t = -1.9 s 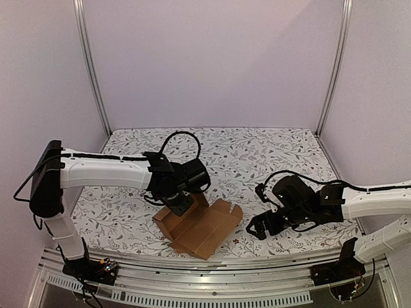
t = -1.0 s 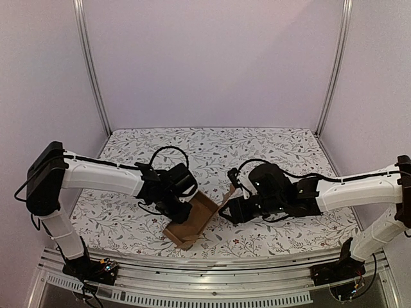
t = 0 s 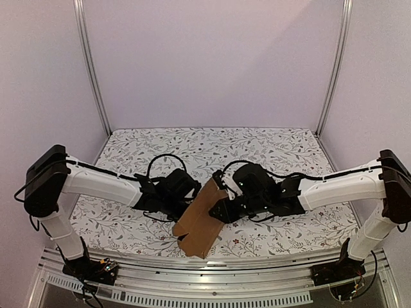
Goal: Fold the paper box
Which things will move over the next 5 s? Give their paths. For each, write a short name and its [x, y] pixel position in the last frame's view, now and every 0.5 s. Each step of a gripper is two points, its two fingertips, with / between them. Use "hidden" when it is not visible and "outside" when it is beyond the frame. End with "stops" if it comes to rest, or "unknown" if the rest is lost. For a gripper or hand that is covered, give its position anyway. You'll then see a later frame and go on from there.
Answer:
brown cardboard box: [198, 221] [195, 222] [194, 222] [194, 222] [193, 223] [191, 226] [194, 229] [197, 231] [206, 227] stops
robot's left gripper: [195, 219]/[205, 221] [190, 216]/[200, 218] [184, 206]/[188, 207] [172, 214]/[172, 214] [181, 225]/[181, 225] [183, 230]/[183, 230] [170, 228]/[170, 228] [156, 206]/[158, 206] [170, 188]/[171, 189] [197, 176]/[198, 176] [199, 193]/[199, 193]
robot's right gripper: [210, 214]/[214, 212] [207, 217]/[210, 216] [208, 218]/[210, 217] [203, 215]/[205, 215] [195, 212]/[197, 211] [193, 222]/[194, 222] [196, 227]/[197, 226] [199, 228]/[200, 227] [218, 228]/[219, 227] [238, 245]/[240, 243] [232, 258]/[233, 257]

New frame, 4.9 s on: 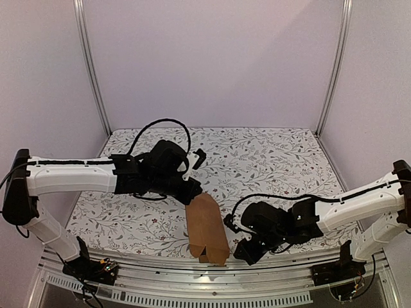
brown cardboard box: [207, 228] [202, 230] [191, 227] [184, 220] [184, 215] stops
robot's left gripper: [200, 191]/[200, 191] [190, 206]/[190, 206] [179, 212]/[179, 212] [175, 211]/[175, 211] [176, 205]/[177, 205] [152, 175]/[169, 180] [116, 178]/[142, 181] [115, 178]/[140, 181] stops
robot's right gripper: [235, 257]/[236, 256] [227, 263]/[228, 262] [218, 246]/[219, 245] [214, 220]/[215, 220] [221, 205]/[225, 205] [224, 210]/[234, 206] [216, 236]/[231, 212] [211, 226]/[227, 200] [208, 242]/[221, 215] [201, 242]/[210, 221] [196, 244]/[202, 229]

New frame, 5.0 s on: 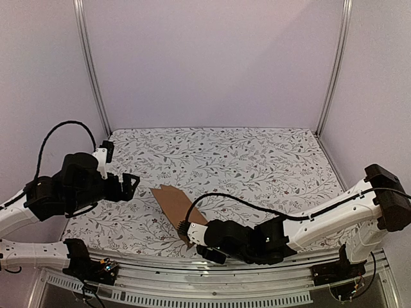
brown cardboard box: [182, 215] [182, 215] [183, 215] [183, 215] [187, 215] [197, 216] [203, 218] [204, 220] [206, 222] stops
robot's left gripper: [114, 176]/[139, 179] [114, 177]/[139, 179] [113, 176]/[138, 179] [113, 176]/[137, 179] [114, 177]/[138, 179] [126, 180]/[150, 185] [146, 191]/[160, 196] [160, 196]/[171, 205] [175, 193]/[181, 203] stops
robot's right gripper: [196, 244]/[202, 229] [193, 240]/[196, 231] [195, 238]/[198, 232] [199, 233]/[199, 232] [207, 228]/[207, 228] [226, 217]/[226, 217] [235, 219]/[235, 218] [238, 222]/[238, 222] stops

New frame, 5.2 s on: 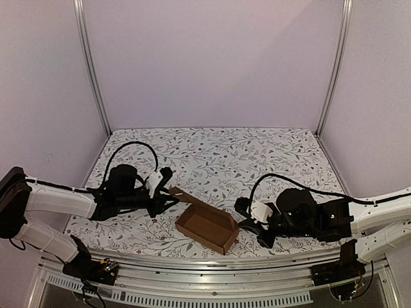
brown cardboard box: [206, 223] [204, 220] [202, 217] [195, 212] [198, 207] [200, 206] [202, 208] [204, 211] [207, 209] [209, 216] [210, 217]
robot's left gripper: [175, 195]/[178, 200] [177, 199]/[178, 200] [177, 201]/[177, 201] [171, 200]/[171, 200] [172, 205]/[172, 205] [173, 205]/[173, 206] [175, 211]/[175, 211] [174, 211]/[174, 211] [181, 208]/[181, 208] [181, 215]/[181, 215] [181, 215]/[182, 216]
robot's right gripper: [239, 225]/[240, 224] [239, 224]/[239, 224] [235, 219]/[236, 219] [223, 209]/[223, 209] [222, 194]/[222, 194] [226, 197]/[226, 197] [227, 202]/[227, 202] [225, 207]/[235, 204] [220, 205]/[237, 198] [229, 196]/[247, 185] [213, 189]/[220, 184]

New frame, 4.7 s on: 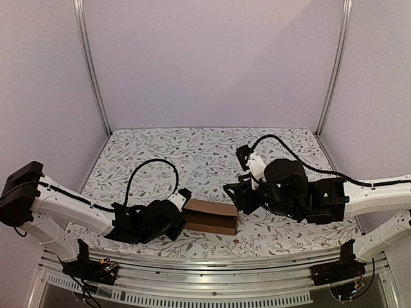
robot's left gripper: [181, 215]/[182, 215] [181, 216]/[182, 217] [176, 215]/[184, 221] [168, 218]/[177, 224] [158, 208]/[169, 215] [153, 190]/[165, 195] [164, 193]/[172, 194] [178, 207]/[182, 207] [182, 211]/[185, 211] [188, 214]/[191, 214] [182, 210]/[186, 210]
robot's right gripper: [225, 187]/[238, 179] [211, 194]/[216, 191] [208, 202]/[209, 201] [205, 205]/[206, 205] [206, 206]/[206, 206] [207, 206]/[207, 206] [210, 206]/[210, 206] [211, 207]/[211, 206] stops

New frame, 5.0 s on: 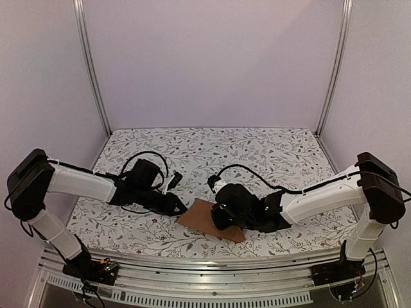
brown cardboard box: [212, 221] [213, 222] [214, 223] [216, 224] [215, 224] [215, 225] [215, 225] [209, 226] stops
robot's left gripper: [183, 211]/[187, 211] [178, 192]/[184, 193] [198, 206]/[203, 208] [199, 207]/[204, 209] [199, 208]/[204, 209] [199, 208]/[204, 209] [199, 208]/[204, 210] [199, 210]/[204, 212] [195, 207]/[200, 210] [193, 205]/[198, 207] [195, 215]/[200, 217]
robot's right gripper: [214, 208]/[214, 208] [214, 208]/[214, 208] [215, 208]/[216, 207] [225, 201]/[234, 197] [263, 214]/[275, 209] [253, 225]/[265, 223] [242, 231]/[252, 230] [234, 230]/[243, 229] [231, 229]/[240, 229] [235, 229]/[244, 228] [240, 230]/[249, 229]

